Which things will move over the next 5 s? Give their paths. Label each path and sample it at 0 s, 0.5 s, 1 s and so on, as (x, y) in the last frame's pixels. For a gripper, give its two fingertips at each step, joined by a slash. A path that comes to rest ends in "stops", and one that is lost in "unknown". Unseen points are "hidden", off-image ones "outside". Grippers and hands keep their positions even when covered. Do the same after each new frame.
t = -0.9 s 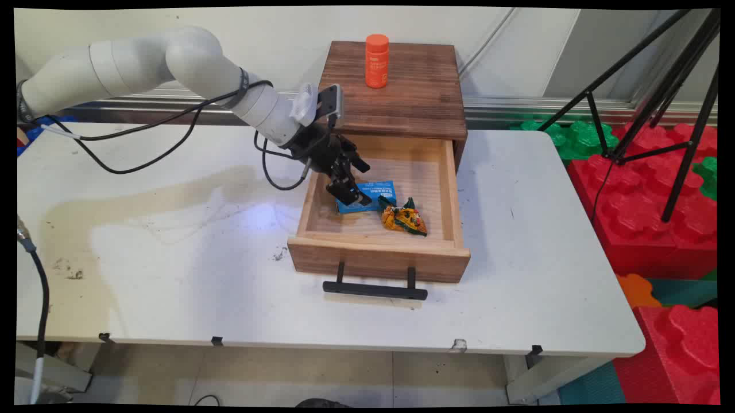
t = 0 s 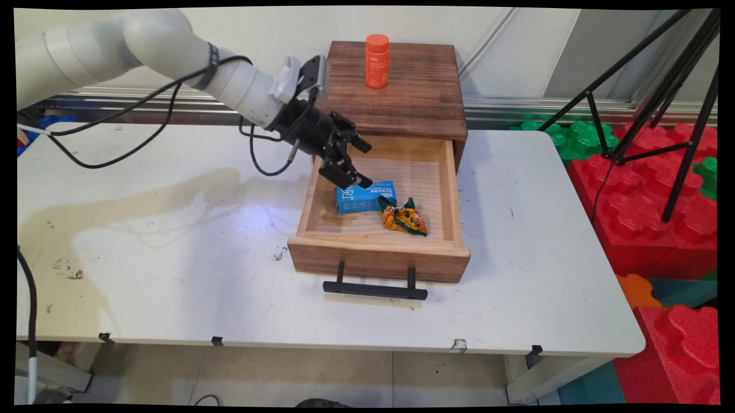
black robot gripper: (370, 185)/(370, 149) (366, 185)/(370, 146) (357, 210)/(367, 168) (349, 244)/(361, 198) (342, 272)/(357, 222) (347, 279)/(357, 245) (354, 273)/(360, 258) (356, 263)/(361, 254) (358, 256)/(363, 251) (358, 258)/(363, 253) (359, 251)/(364, 246)

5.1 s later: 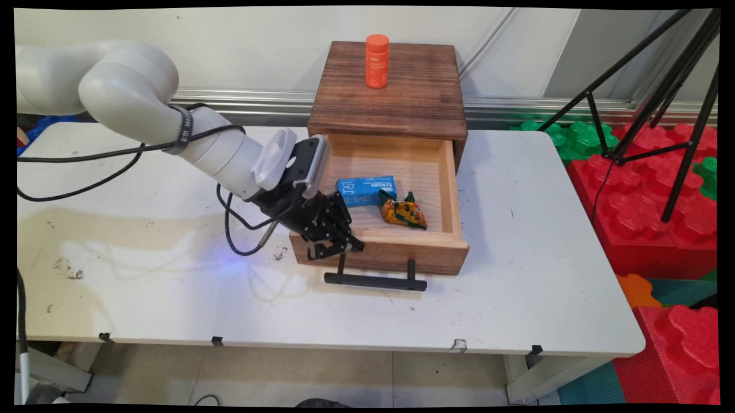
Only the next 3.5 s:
wooden drawer with black handle: (382, 203) (383, 188) (384, 171) (385, 155) (386, 141) (387, 129) (388, 122) (388, 118)
blue box: (366, 192) (368, 178) (370, 163) (371, 150) (372, 138) (373, 130) hidden hidden
yellow and green snack packet: (403, 211) (403, 197) (403, 180) (403, 165) (403, 151) (404, 141) hidden hidden
black robot gripper: (359, 250)/(364, 245) (357, 232)/(361, 228) (354, 211)/(359, 206) (355, 192)/(360, 187) (359, 174)/(363, 170) (362, 160)/(367, 157) (363, 152)/(367, 149) (363, 147)/(367, 143)

